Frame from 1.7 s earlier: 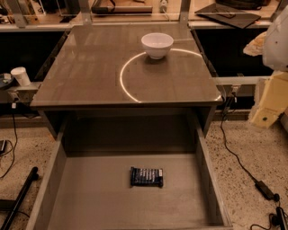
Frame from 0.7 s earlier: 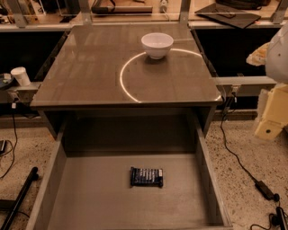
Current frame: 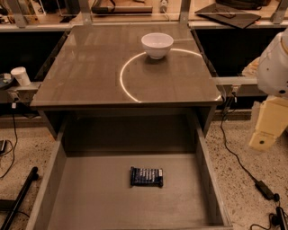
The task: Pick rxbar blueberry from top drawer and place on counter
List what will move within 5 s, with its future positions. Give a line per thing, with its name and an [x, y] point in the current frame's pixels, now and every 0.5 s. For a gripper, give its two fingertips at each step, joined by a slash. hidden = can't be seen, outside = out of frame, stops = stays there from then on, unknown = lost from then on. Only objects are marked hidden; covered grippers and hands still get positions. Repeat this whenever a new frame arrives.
robot gripper with yellow fingers: [255, 151]/[243, 74] [259, 158]/[248, 75] [259, 170]/[251, 85] [252, 183]/[247, 96] [235, 190]/[233, 105] [217, 196]/[217, 113] [201, 199]/[202, 119] [189, 200]/[190, 123] [180, 200]/[182, 124] [175, 199]/[177, 125] [174, 195]/[176, 125]

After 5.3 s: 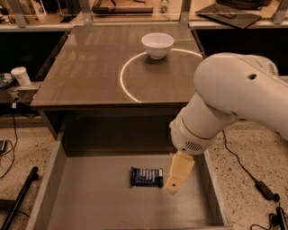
robot gripper with yellow fingers: [170, 192]/[171, 127] [164, 192]/[164, 130] [158, 194]/[159, 133] [155, 195]/[156, 136] [152, 196]/[153, 139] [149, 195]/[150, 140] [145, 194]/[147, 141] [145, 194]/[147, 141] [144, 195]/[146, 142] [145, 200]/[147, 146] [145, 202]/[147, 148]

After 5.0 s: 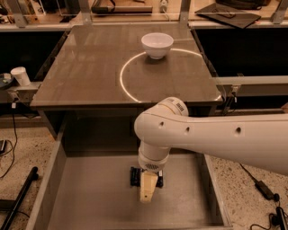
robot gripper with yellow fingers: [145, 202]/[147, 148] [144, 208]/[146, 155] [142, 216]/[144, 162] [139, 217]/[141, 164] [140, 211]/[142, 159] [141, 203]/[142, 155] [142, 196]/[142, 161] [142, 191]/[142, 168] [142, 189]/[143, 170] [143, 187]/[144, 169] [144, 186]/[145, 168]

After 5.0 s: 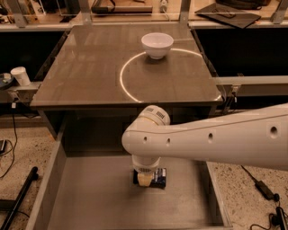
dark blue snack bar: [150, 177] [152, 170] [155, 164] [158, 158] [161, 154] [161, 147] [160, 142] [173, 128] [178, 122] [190, 117] [198, 110]
robot gripper with yellow fingers: [144, 186]/[145, 168] [147, 180]/[147, 161] [149, 174]/[150, 155] [152, 168]/[152, 149] [155, 164]/[155, 144] [155, 157]/[156, 138] [154, 153]/[155, 133] [166, 139]/[166, 119] [172, 134]/[171, 113] [183, 129]/[182, 108] [190, 122]/[189, 100]

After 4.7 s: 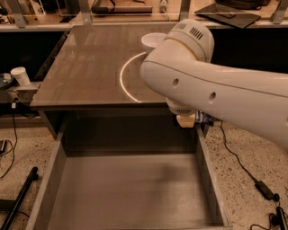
dark blue snack bar: [194, 116] [200, 106] [203, 98] [204, 92] [202, 87] [194, 85] [188, 85] [186, 84] stops
robot gripper with yellow fingers: [187, 127]/[186, 106] [192, 119]/[191, 97] [195, 110]/[194, 89] [196, 103]/[196, 83] [195, 97]/[195, 78] [189, 94]/[190, 76] [183, 93]/[185, 75] [181, 93]/[183, 74] [181, 94]/[184, 72] [182, 94]/[184, 68] [182, 94]/[184, 57]

